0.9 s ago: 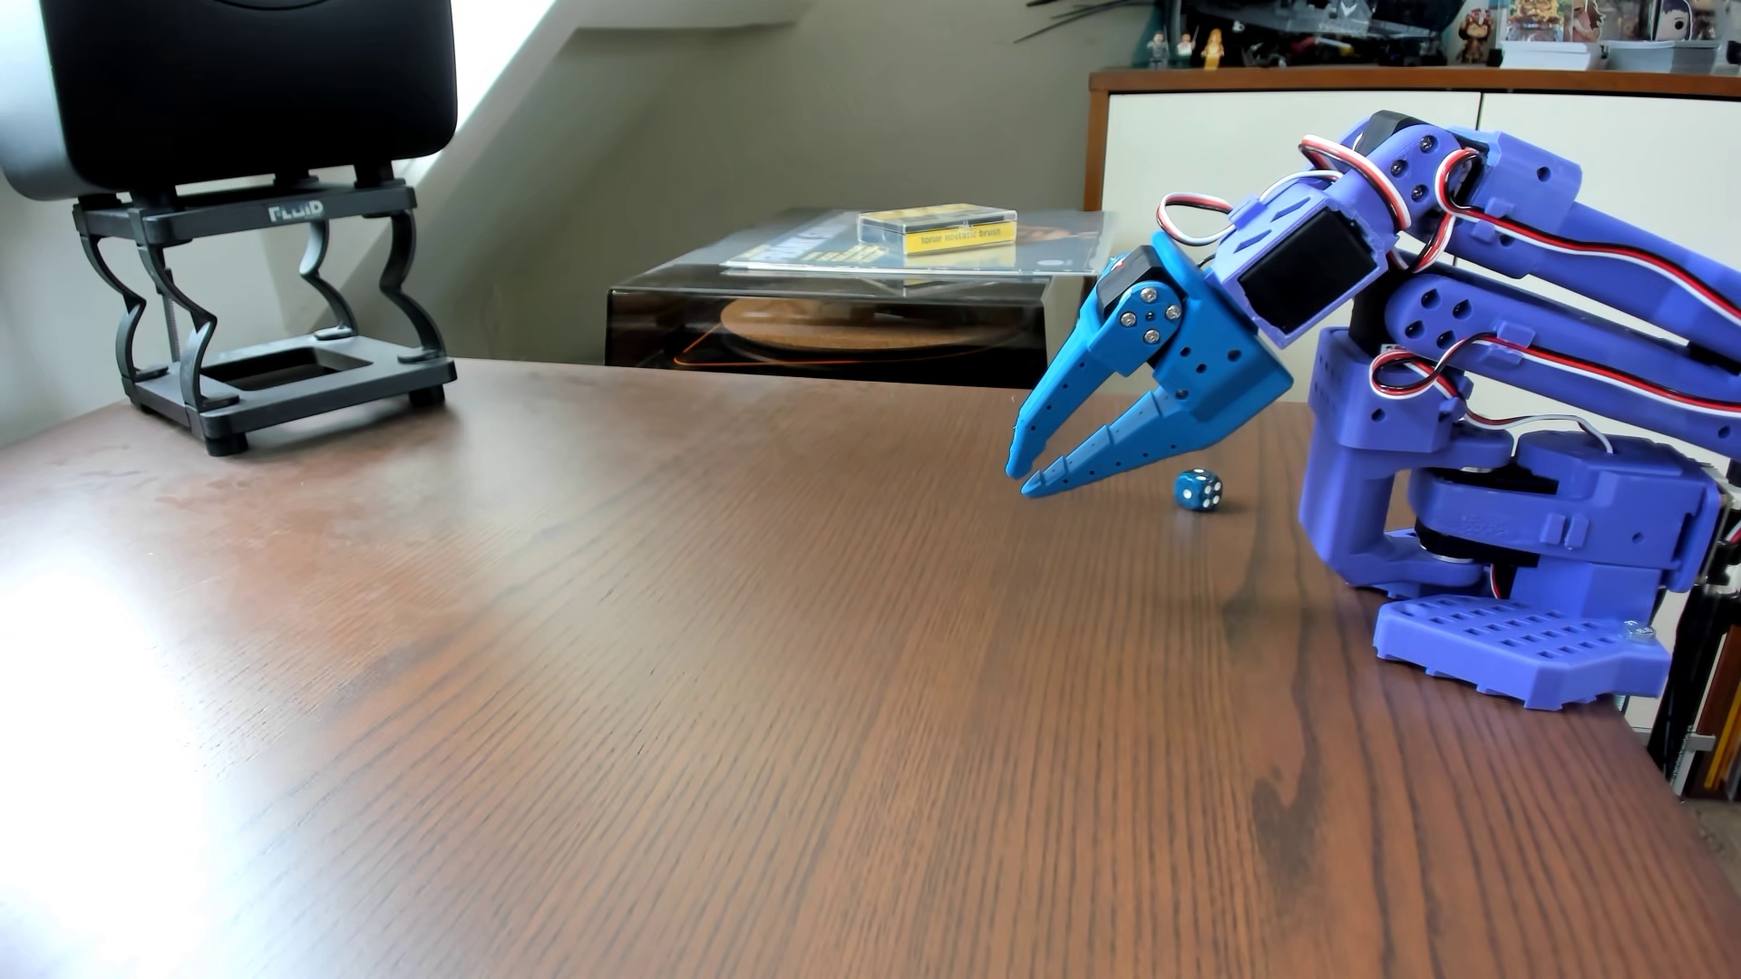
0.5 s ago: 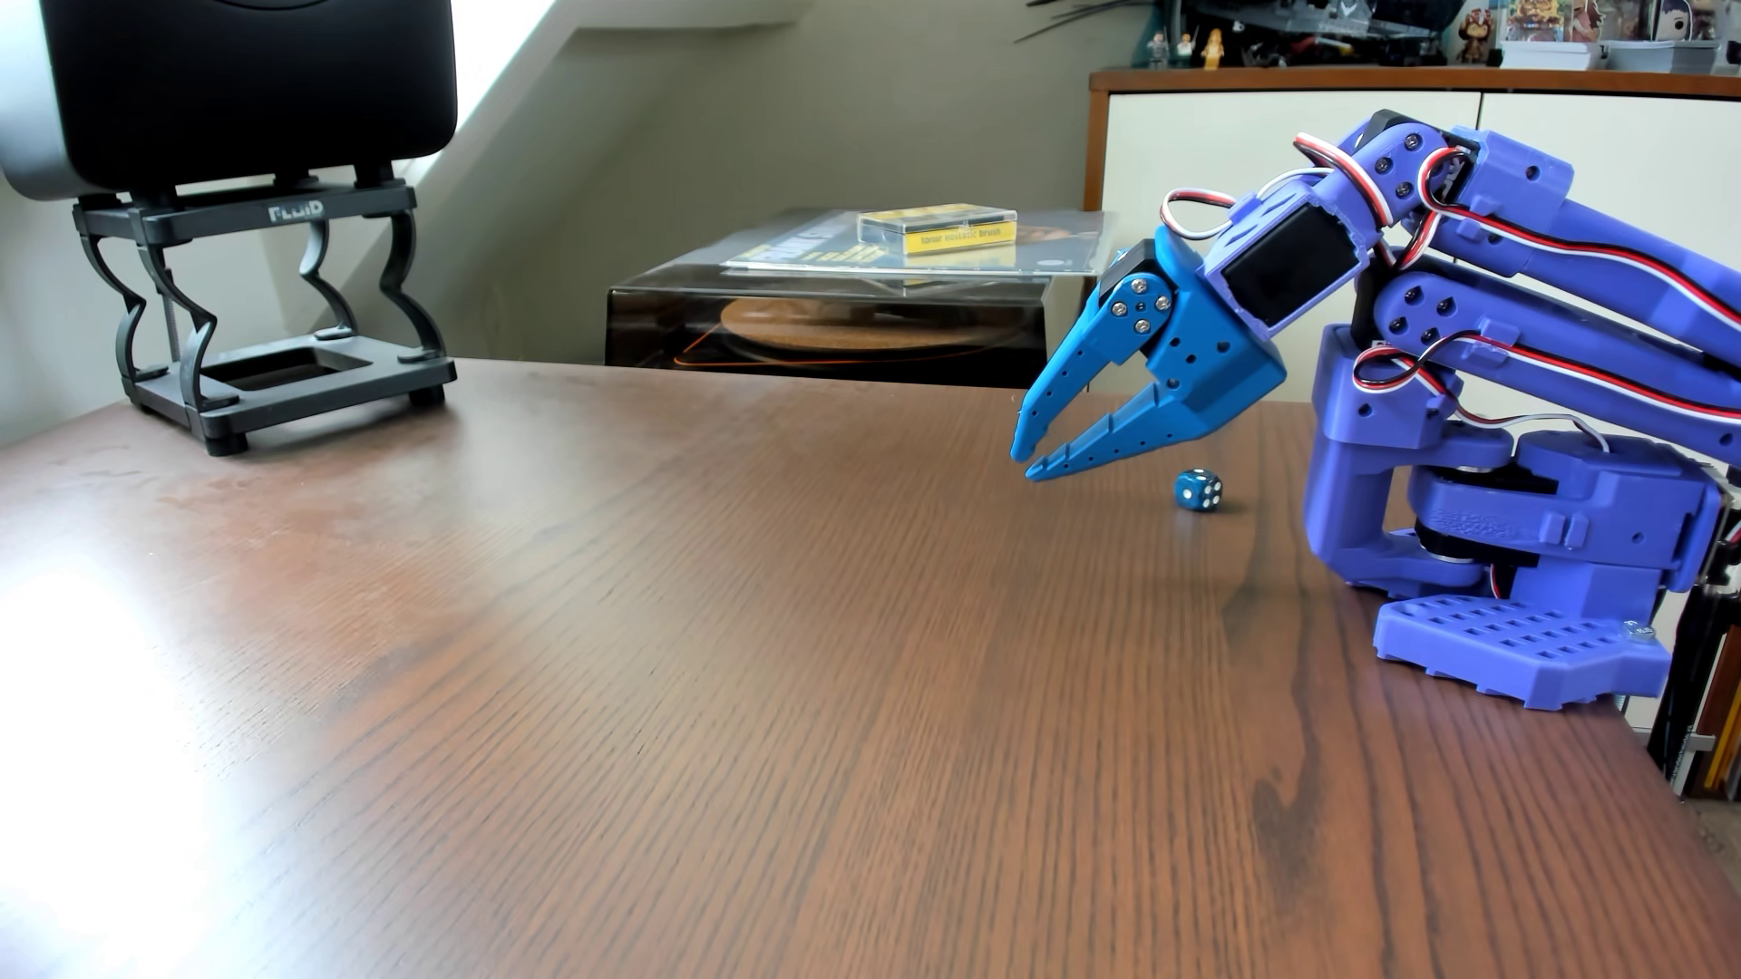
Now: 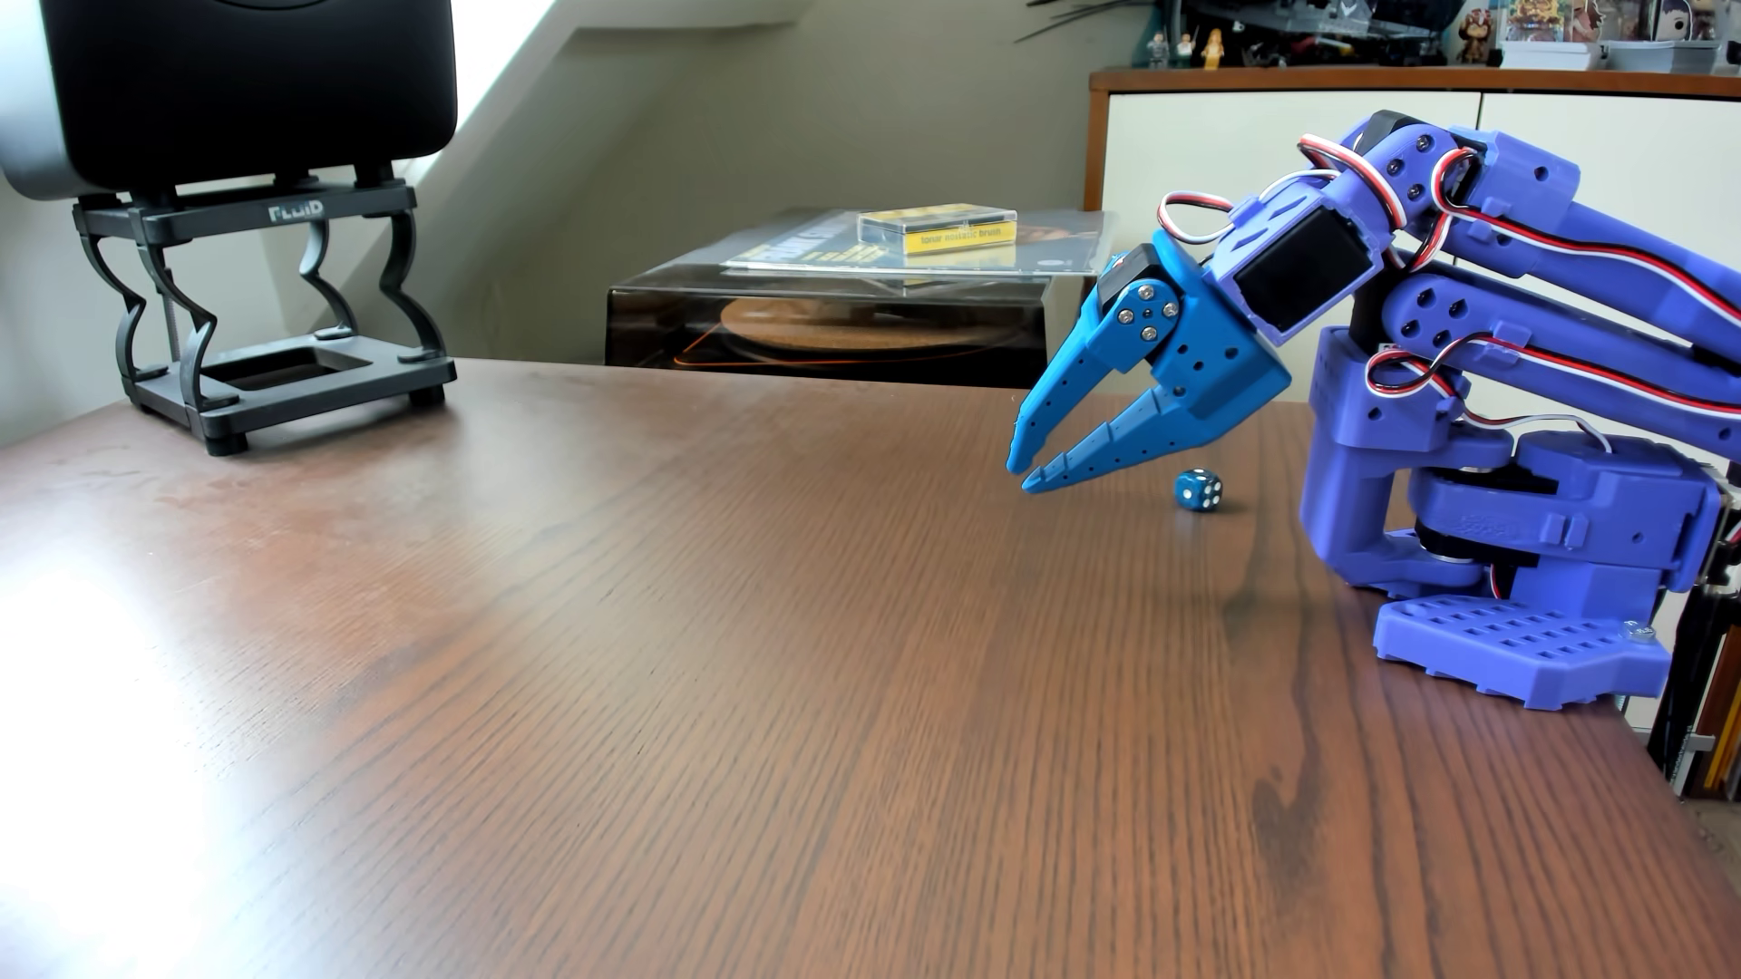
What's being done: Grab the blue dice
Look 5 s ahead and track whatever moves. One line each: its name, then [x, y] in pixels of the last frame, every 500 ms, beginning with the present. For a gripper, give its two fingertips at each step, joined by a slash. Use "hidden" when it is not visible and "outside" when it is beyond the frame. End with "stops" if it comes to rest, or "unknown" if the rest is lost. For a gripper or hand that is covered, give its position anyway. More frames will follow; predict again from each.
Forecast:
blue dice: [1197, 492] [1197, 492] [1197, 492] [1197, 492] [1197, 492] [1197, 492] [1197, 492] [1198, 492] [1200, 492] [1207, 491] [1173, 444]
blue robot gripper: [1012, 473]/[1026, 489] [1020, 215]/[1026, 234] [1054, 284]/[1086, 302] [1087, 353]/[1147, 370] [1121, 422]/[1208, 438] [1139, 464]/[1230, 470] [1147, 489]/[1239, 489] [1152, 494]/[1243, 494] [1159, 498]/[1251, 497] [1168, 496]/[1238, 492] [1151, 449]/[1192, 448]

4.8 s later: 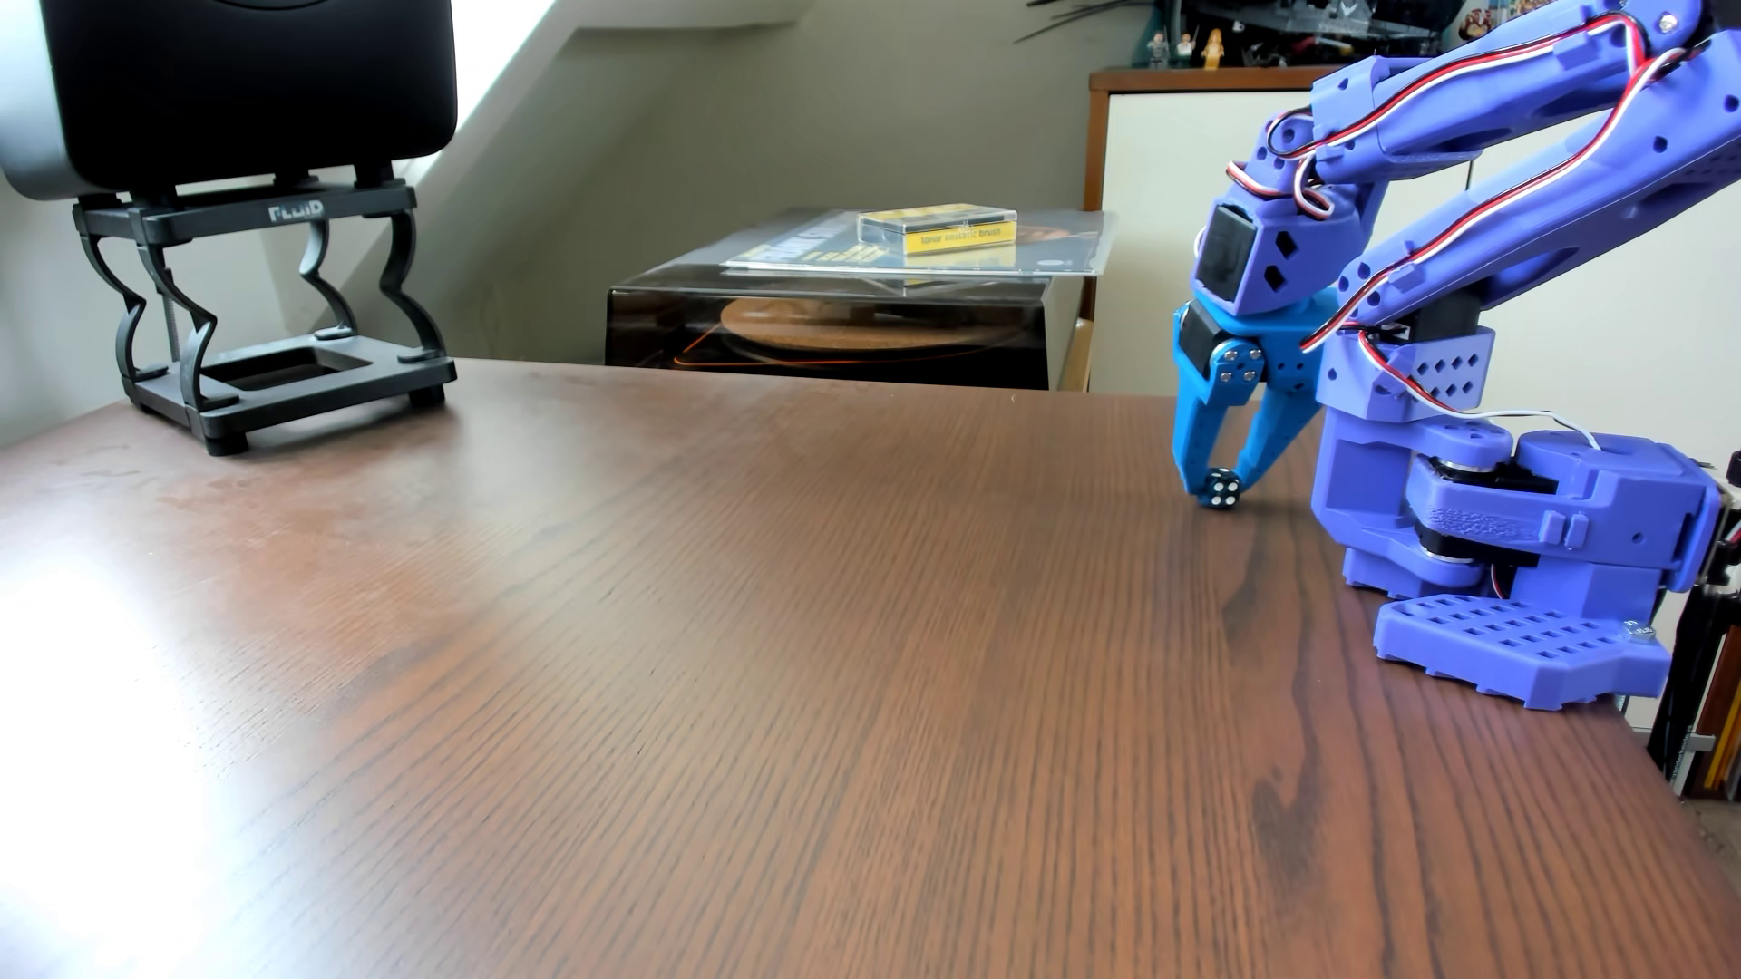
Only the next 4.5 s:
blue dice: [1219, 489] [1104, 375] [1012, 283] hidden hidden [858, 466] [767, 446] stops
blue robot gripper: [1197, 498]/[1238, 492] [1082, 375]/[1123, 382] [990, 277]/[1031, 294] outside outside outside [1006, 57]/[1037, 128] [1005, 282]/[1008, 303] [1014, 388]/[1018, 407] [1020, 473]/[1026, 489]

